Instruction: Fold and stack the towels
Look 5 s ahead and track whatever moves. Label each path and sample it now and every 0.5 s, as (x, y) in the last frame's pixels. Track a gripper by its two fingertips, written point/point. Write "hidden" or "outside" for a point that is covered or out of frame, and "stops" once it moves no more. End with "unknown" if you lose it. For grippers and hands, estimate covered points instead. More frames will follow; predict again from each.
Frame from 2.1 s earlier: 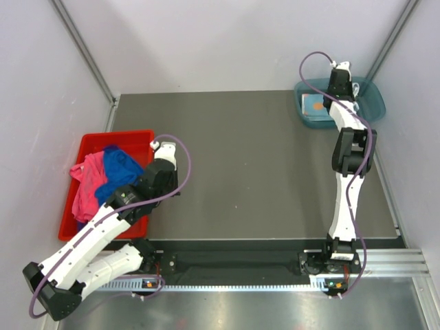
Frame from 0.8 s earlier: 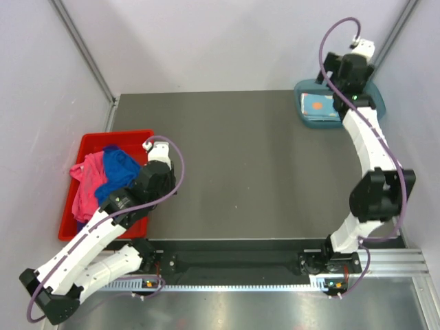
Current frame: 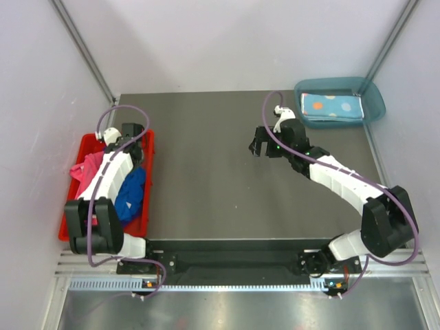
blue towel: (120, 179) (121, 180) (122, 181) (139, 176) (177, 187) (213, 204) (226, 213) (225, 212) (225, 212) (225, 212) (224, 208)
robot's left gripper: (122, 174)/(132, 166) (130, 175)/(135, 171) (132, 171)/(132, 171) (164, 141)/(164, 141) (241, 171)/(241, 171) (284, 215)/(284, 215) (280, 212)/(288, 217) (194, 179)/(208, 174) (152, 182)/(163, 171) stops
robot's right gripper: (250, 147)/(271, 146) (250, 145)/(271, 144) (249, 146)/(271, 144) (252, 143)/(274, 142) (277, 136)/(299, 140) (280, 141)/(301, 147) (271, 146)/(291, 151) (221, 153)/(237, 149) (188, 188)/(199, 178) (192, 187)/(197, 183) (205, 179)/(205, 179)

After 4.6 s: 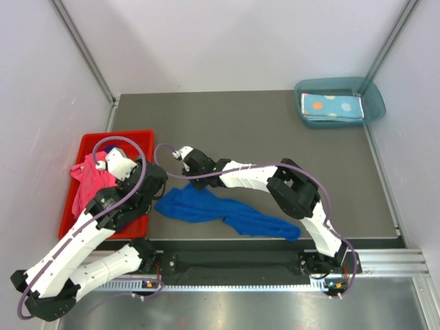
blue towel: (225, 212) (223, 206) (243, 193) (243, 192) (243, 192) (241, 192) (241, 192) (241, 192) (242, 191) (252, 175) (252, 158)
robot's left gripper: (149, 179)/(160, 169) (157, 178)/(169, 168) (186, 163)/(198, 158) (197, 156)/(211, 153) (205, 156)/(206, 155) (200, 154)/(201, 154) (193, 154)/(203, 153) (195, 155)/(205, 154) (202, 154)/(202, 154) (203, 129)/(203, 129) (193, 101)/(193, 101)
robot's right gripper: (194, 186)/(195, 184) (224, 168)/(224, 168) (268, 147)/(269, 147) (269, 146)/(276, 146) (270, 146)/(277, 147) (256, 145)/(264, 145) (256, 148)/(265, 147) (258, 148)/(264, 148) (259, 148)/(259, 148) (275, 116)/(275, 116) (310, 96)/(310, 96)

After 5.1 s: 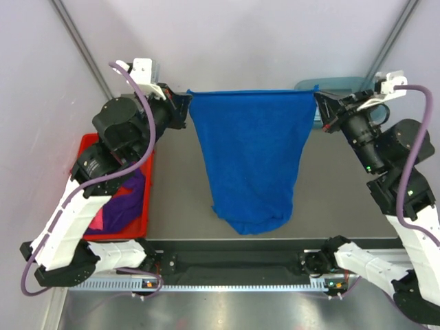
blue towel: (252, 153) (250, 146) (249, 134) (250, 128) (251, 125) (250, 124) (250, 124) (249, 120) (249, 115) (248, 110) (249, 117)
robot's left gripper: (189, 94)/(189, 94) (191, 77)/(191, 77) (184, 66)/(184, 66) (181, 60)/(181, 60) (176, 60)/(176, 60) (170, 58)/(170, 58) (167, 57)/(167, 57) (179, 51)/(179, 51) (181, 39)/(181, 39) (165, 51)/(165, 51) (166, 46)/(166, 46)
robot's right gripper: (316, 90)/(317, 90) (309, 78)/(309, 78) (324, 70)/(324, 70) (328, 61)/(328, 61) (338, 63)/(339, 63) (343, 63)/(343, 63) (346, 61)/(346, 61) (330, 53)/(330, 53) (323, 45)/(323, 45) (340, 58)/(340, 58) (341, 47)/(341, 47)

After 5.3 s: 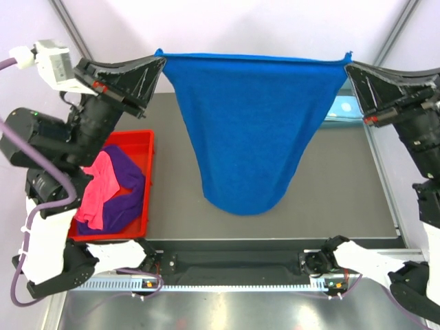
blue towel: (250, 122) (250, 124) (241, 129) (237, 129) (239, 133) (239, 147) (239, 158) (239, 162) (239, 164) stops
robot's left gripper: (158, 53)/(158, 53) (157, 54)/(157, 54) (181, 30)/(181, 30) (192, 46)/(192, 46) (200, 62)/(200, 62) (203, 95)/(203, 95) (204, 116)/(204, 116) (204, 131)/(204, 131) (202, 141)/(202, 141) (204, 148)/(204, 148) (202, 158)/(202, 158)
robot's right gripper: (352, 60)/(352, 60) (351, 61)/(351, 61) (299, 29)/(299, 29) (273, 41)/(273, 41) (274, 59)/(274, 59) (272, 92)/(272, 92) (276, 121)/(276, 121) (275, 143)/(275, 143) (275, 153)/(275, 153) (276, 159)/(277, 159) (276, 164)/(276, 164)

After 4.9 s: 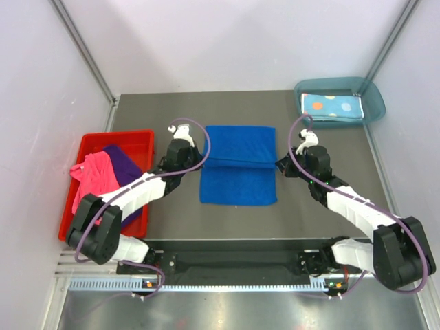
robot's left gripper: (202, 157)/(202, 157) (203, 162)/(203, 162) (203, 173)/(203, 173) (201, 176)/(201, 176) (201, 182)/(201, 182) (202, 188)/(204, 188) (203, 176)/(205, 176) (204, 181)/(204, 181) (203, 185)/(204, 185) (203, 187)/(204, 187) (201, 194)/(202, 194)
robot's right gripper: (276, 163)/(276, 163) (277, 166)/(277, 166) (277, 175)/(277, 175) (275, 178)/(275, 178) (273, 186)/(273, 186) (271, 188)/(276, 188) (272, 185)/(279, 185) (269, 190)/(276, 191) (266, 196)/(273, 197) (269, 197)/(270, 197) (273, 197)/(273, 197)

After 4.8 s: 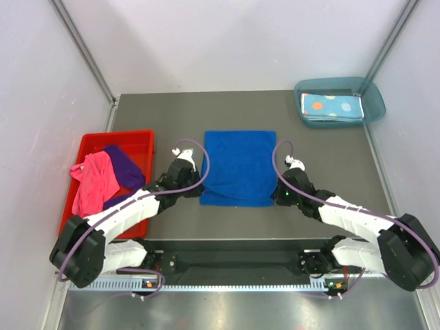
robot's left gripper: (203, 189)/(204, 188) (198, 196)/(203, 195) (194, 195)/(199, 195) (201, 182)/(208, 181) (209, 194)/(210, 194) (207, 198)/(207, 198) (204, 197)/(204, 197) (206, 177)/(211, 177) (205, 153)/(208, 152) (209, 138)/(213, 137) (207, 137)/(211, 137)
robot's right gripper: (272, 196)/(272, 196) (273, 198)/(273, 198) (274, 199)/(274, 199) (275, 200)/(275, 200) (276, 202)/(276, 202) (278, 203)/(278, 203) (279, 204)/(280, 204) (277, 195)/(287, 196) (268, 183)/(275, 184) (261, 195)/(265, 195) (262, 196)/(266, 197)

